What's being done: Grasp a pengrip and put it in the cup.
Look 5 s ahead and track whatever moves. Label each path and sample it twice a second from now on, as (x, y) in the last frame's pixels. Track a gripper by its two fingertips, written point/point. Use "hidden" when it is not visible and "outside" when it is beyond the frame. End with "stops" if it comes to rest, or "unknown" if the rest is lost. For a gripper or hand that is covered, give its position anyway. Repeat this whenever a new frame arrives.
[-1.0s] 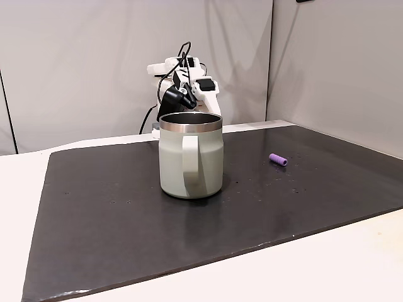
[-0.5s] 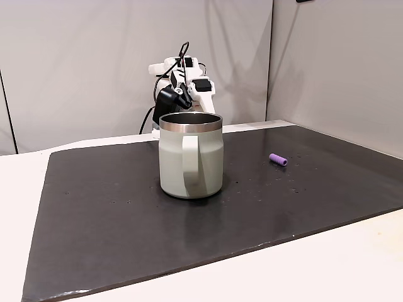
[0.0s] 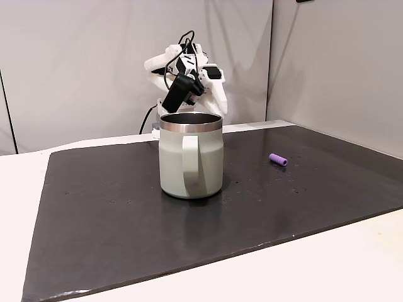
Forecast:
purple pen grip: (278, 160) (278, 160) (278, 160) (278, 160) (278, 160) (278, 160) (277, 160) (258, 148) (231, 104) (197, 69) (177, 71)
white robot gripper: (220, 117)/(225, 113) (239, 106)/(244, 101) (239, 109)/(251, 111) (242, 122)/(263, 125) (254, 141)/(277, 142) (264, 156)/(287, 157) (267, 160)/(283, 159) (251, 150)/(264, 148) (225, 107)/(237, 105) (192, 74)/(203, 72) (173, 78)/(185, 75)

